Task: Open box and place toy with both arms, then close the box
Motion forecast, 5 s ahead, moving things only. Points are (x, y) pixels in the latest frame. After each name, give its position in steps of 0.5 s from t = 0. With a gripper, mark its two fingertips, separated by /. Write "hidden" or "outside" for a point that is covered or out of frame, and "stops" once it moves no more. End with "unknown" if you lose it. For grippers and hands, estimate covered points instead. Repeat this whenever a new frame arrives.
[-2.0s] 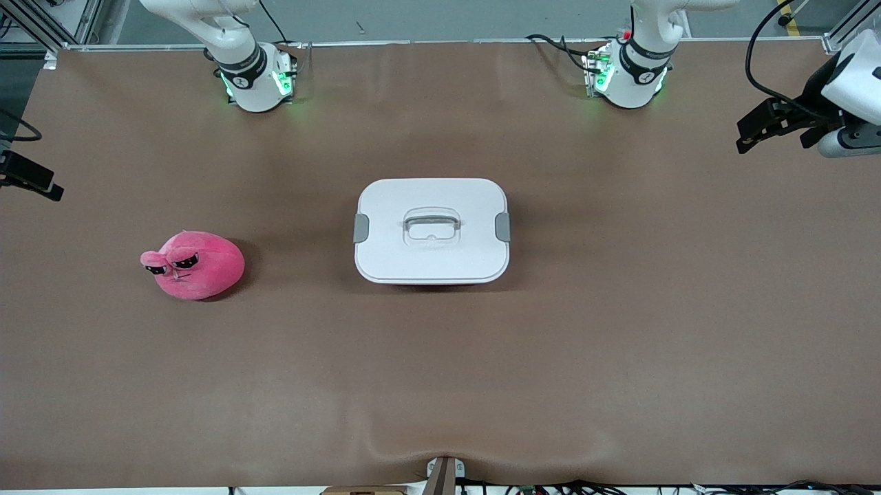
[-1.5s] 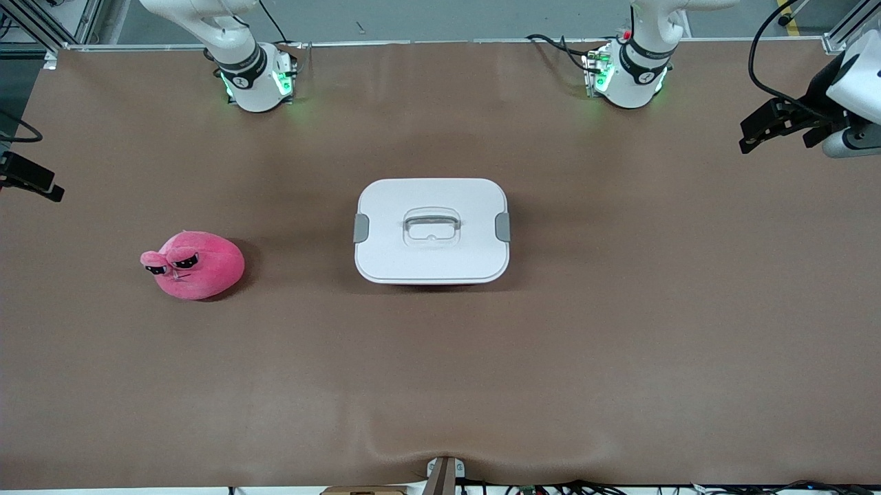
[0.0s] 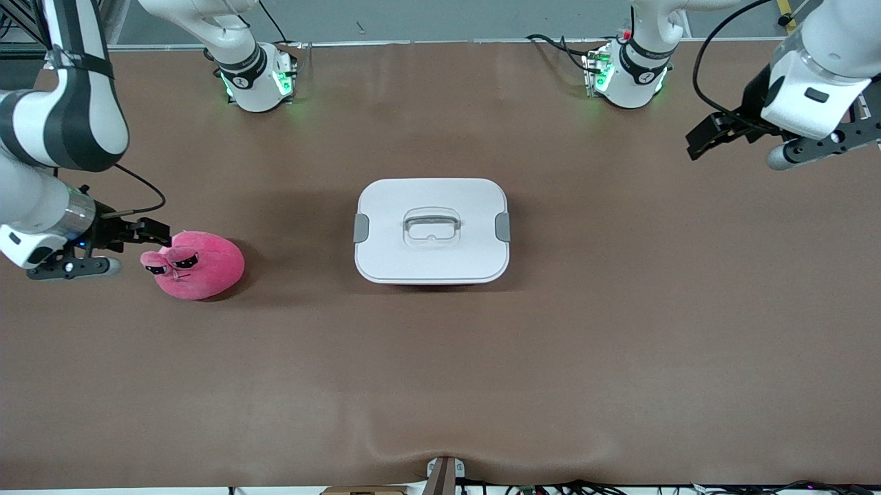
pink plush toy: (197, 265) (197, 265) (197, 265) (197, 265) (198, 265) (197, 267) (191, 270) (178, 273) stops
robot's left gripper: (693, 155)/(745, 140) (638, 148)/(684, 124) (582, 146)/(618, 113) (512, 155)/(531, 114) (467, 185)/(481, 146) (440, 209)/(445, 175) (433, 217)/(435, 198) (427, 226)/(426, 208) (428, 228)/(427, 210) (425, 225)/(425, 209) (426, 221)/(426, 217)
robot's right gripper: (122, 247)/(166, 242) (150, 250)/(192, 242) (157, 252)/(197, 243) (167, 256)/(196, 249) (176, 255)/(187, 252) (173, 255)/(176, 254) (156, 253)/(159, 252) (137, 254)/(141, 253) (132, 252)/(136, 250) (128, 251)/(132, 249) (125, 249)/(128, 247)

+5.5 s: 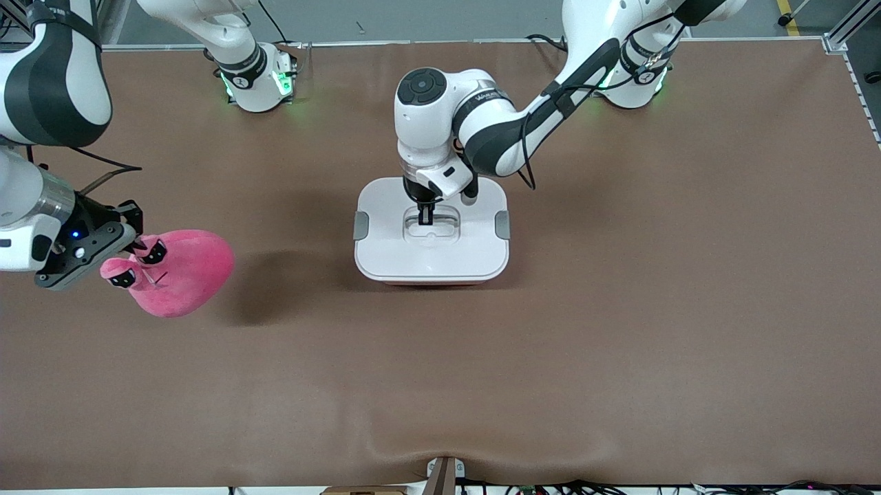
pink plush toy: (176, 272) (189, 273) (250, 263) (298, 243) (353, 222) (399, 214) (401, 215) (392, 216) (386, 217) (387, 218) (439, 230)
white box lid with grey handle: (432, 228) (436, 230) (497, 245) (568, 261) (625, 266) (643, 262) (638, 260) stops
robot's left gripper: (426, 221)/(426, 218) (428, 220)/(428, 217) (484, 232)/(484, 229) (570, 255)/(571, 252) (632, 260)/(633, 257) (649, 255)/(650, 253) stops
robot's right gripper: (137, 249)/(140, 247) (155, 250)/(157, 247) (218, 240)/(220, 236) (271, 211)/(272, 207) (325, 187)/(325, 183) (391, 180)/(390, 177) (392, 184)/(391, 181) (382, 184)/(381, 181) (378, 185)/(377, 182) (378, 186)/(377, 183) (381, 196)/(376, 174)

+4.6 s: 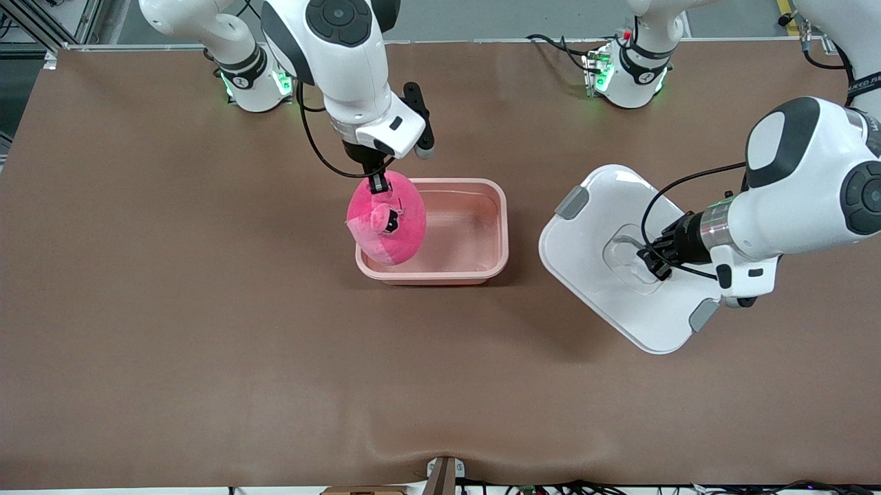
pink plush toy: (387, 219) (449, 232) (448, 234) (449, 234) hidden hidden hidden hidden hidden hidden hidden
white box lid with grey handle: (633, 258) (635, 259) (630, 257) (592, 252) (528, 248) (480, 245) (451, 243) (443, 239) (440, 236) (436, 233) (431, 228)
robot's left gripper: (642, 255)/(643, 253) (643, 255)/(644, 253) (640, 254)/(642, 252) (604, 253)/(606, 251) (533, 243)/(534, 240) (471, 237)/(471, 234) (446, 235)/(446, 232) (432, 227)/(432, 225) (430, 225)/(431, 223) (431, 224)/(431, 222) (425, 218)/(425, 216)
robot's right gripper: (378, 186)/(377, 183) (381, 198)/(375, 171) (383, 203)/(374, 162) (341, 223)/(343, 179) (249, 247)/(278, 203) (177, 250)/(221, 218) (111, 243)/(165, 219) (74, 219)/(130, 210) (50, 208)/(105, 208) stops

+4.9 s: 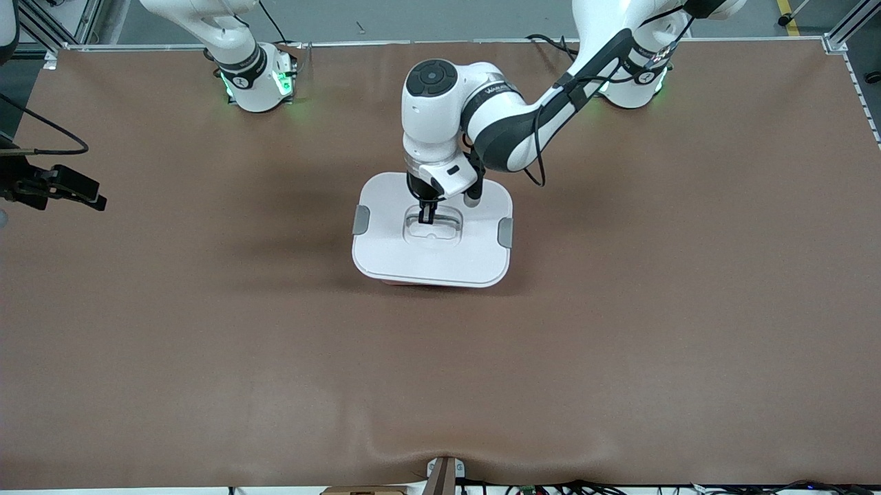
robot's right gripper: (47, 204)/(101, 205) (46, 203)/(100, 204) (44, 201)/(99, 203) (42, 201)/(97, 202) (43, 201)/(98, 202) (34, 200)/(90, 202) (27, 199)/(84, 202) stops

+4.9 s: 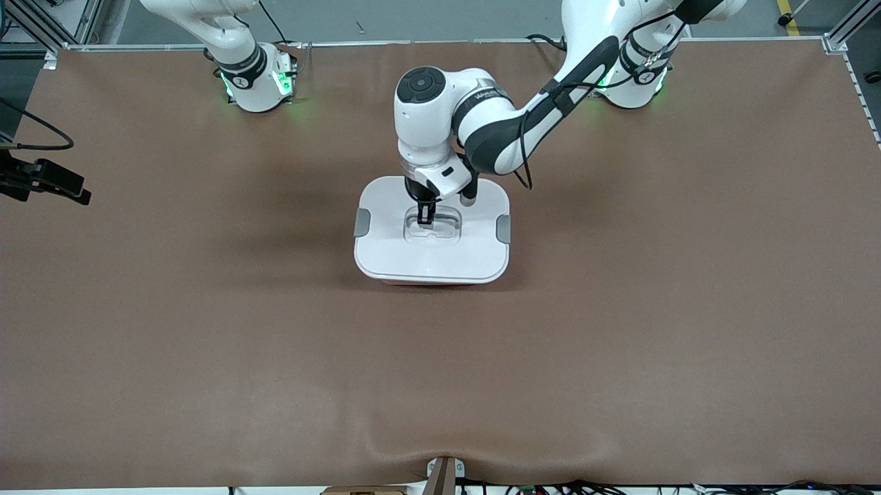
robot's left gripper: (427, 226)/(428, 213) (439, 239)/(442, 203) (514, 245)/(528, 204) (608, 244)/(638, 207) (663, 215)/(710, 190) (710, 202)/(766, 187) (750, 178)/(811, 169) (752, 170)/(811, 164) stops

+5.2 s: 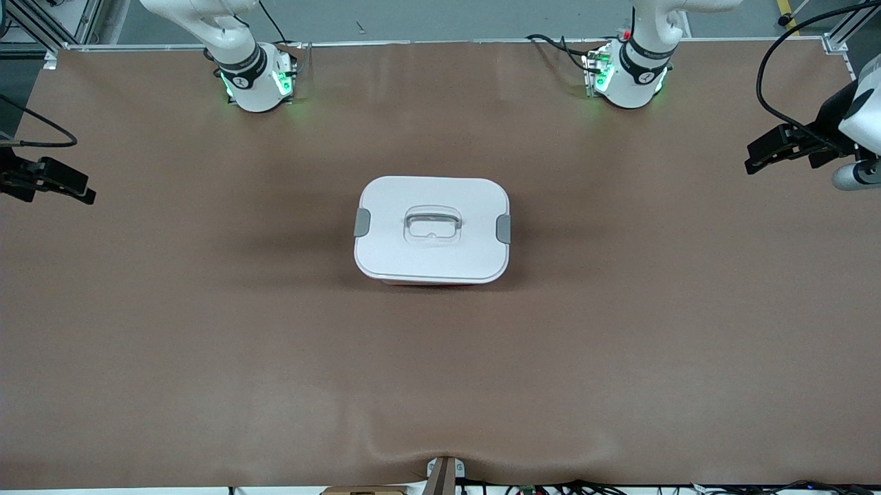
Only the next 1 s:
robot's left gripper: (749, 169)/(808, 164) (751, 163)/(810, 157) (739, 149)/(798, 142)

